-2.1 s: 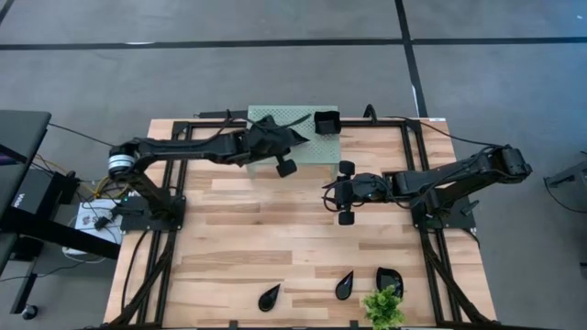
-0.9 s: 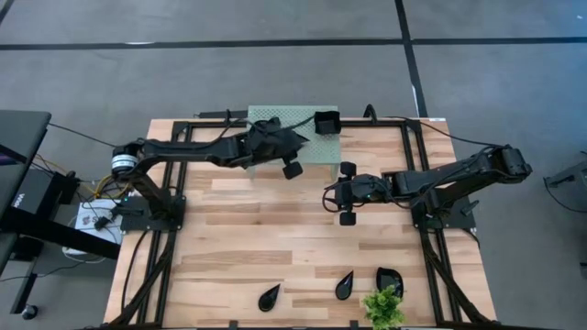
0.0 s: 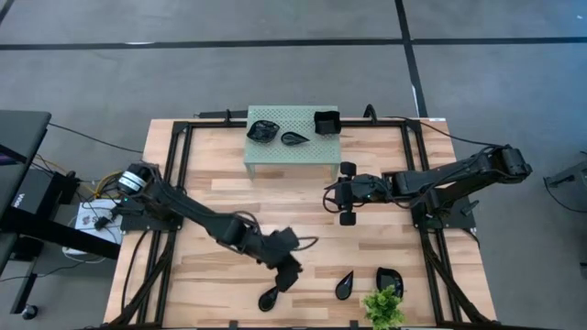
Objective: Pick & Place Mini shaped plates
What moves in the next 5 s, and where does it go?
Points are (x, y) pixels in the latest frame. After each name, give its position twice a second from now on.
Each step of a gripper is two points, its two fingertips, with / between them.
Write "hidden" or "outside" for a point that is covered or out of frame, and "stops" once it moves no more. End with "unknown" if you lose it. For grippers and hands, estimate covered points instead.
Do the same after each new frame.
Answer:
black teardrop mini plate: (269, 299) (269, 299) hidden hidden hidden hidden (292, 140) (293, 139) stops
robot's left gripper: (300, 266)/(302, 270) (271, 292)/(273, 296) (273, 304)/(275, 308) (273, 304)/(275, 308) (272, 305)/(272, 305) (271, 266)/(271, 266) (282, 157)/(282, 157) (289, 151)/(289, 151) (290, 145)/(290, 145) (289, 141)/(289, 143) (302, 161)/(302, 166)

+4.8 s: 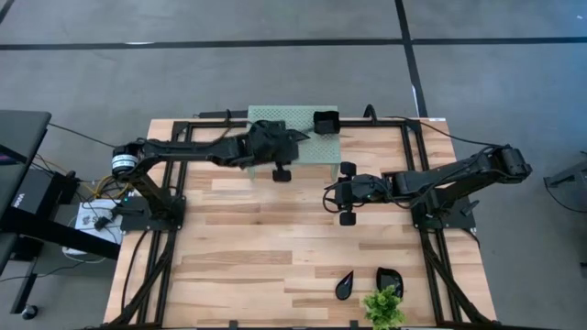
robot's left gripper: (297, 146)/(297, 151) (296, 192)/(296, 198) (275, 199)/(275, 205) (257, 194)/(258, 199) stops
robot's right gripper: (324, 198)/(324, 190) (328, 211)/(327, 203) (372, 211)/(372, 203) (393, 207)/(393, 200) (392, 205)/(394, 198) (387, 198)/(388, 191) (391, 201)/(392, 194) (388, 197)/(388, 196) (373, 211)/(373, 211) (318, 216)/(318, 215) (291, 144)/(291, 144)

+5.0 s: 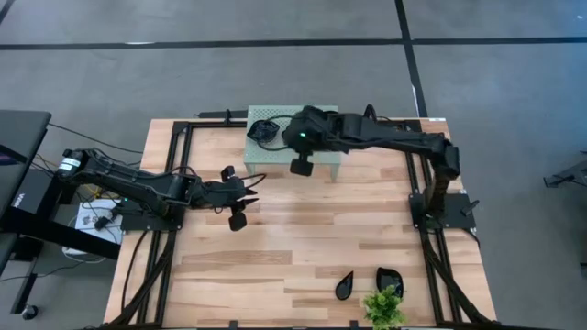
robot's left gripper: (257, 193)/(259, 198) (258, 193)/(259, 198) (258, 193)/(259, 198) (259, 194)/(260, 199) (262, 224)/(261, 230) stops
robot's right gripper: (291, 144)/(291, 144) (293, 142)/(293, 142) (296, 137)/(296, 137) (284, 136)/(284, 136) (298, 198)/(299, 198) (290, 229)/(290, 229) (294, 209)/(294, 208) (290, 205)/(292, 202) (311, 221)/(311, 215) (309, 218)/(308, 212) (314, 215)/(313, 209)

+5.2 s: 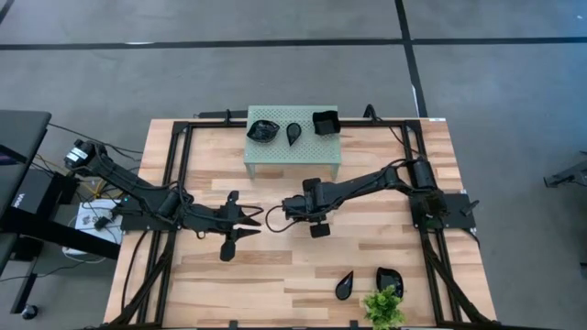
black teardrop mini plate: (304, 203) hidden hidden hidden hidden hidden hidden hidden hidden (293, 133) (293, 133)
robot's right gripper: (313, 212)/(312, 207) (310, 209)/(309, 205) (310, 213)/(310, 212) (302, 213)/(302, 213) (296, 164)/(296, 164) (302, 136)/(302, 136) (299, 139)/(299, 139) (296, 135)/(298, 134) (292, 149)/(294, 146) (308, 202)/(308, 198) (342, 257)/(341, 253)

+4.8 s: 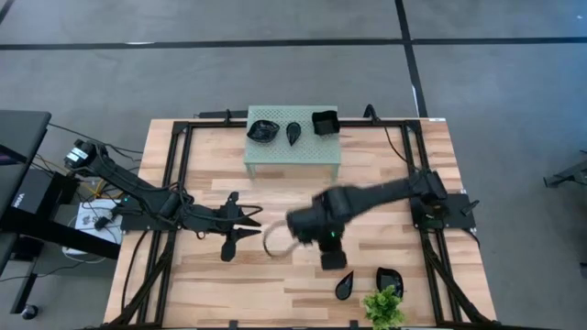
black teardrop mini plate: (345, 287) (345, 287) (344, 286) (343, 285) (337, 276) (318, 251) (307, 238) (307, 238) (307, 238) (307, 238) hidden
robot's right gripper: (326, 244)/(325, 240) (345, 249)/(344, 244) (345, 275)/(344, 270) (347, 287)/(343, 278) (336, 274)/(336, 274) (317, 244)/(318, 243) (313, 239)/(315, 236) (318, 241)/(318, 240) (311, 248)/(312, 247) (309, 252)/(309, 252) (319, 248)/(319, 248)

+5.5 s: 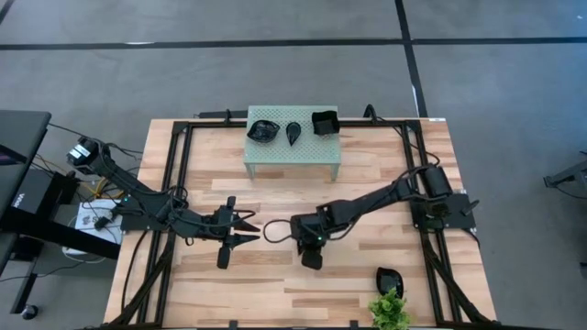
robot's right gripper: (305, 254)/(305, 254) (304, 247)/(304, 247) (304, 250)/(302, 245) (308, 251)/(306, 245) (305, 246)/(304, 243) (313, 227)/(312, 227) (303, 154)/(303, 154) (291, 138)/(290, 138) (294, 134)/(294, 134) stops

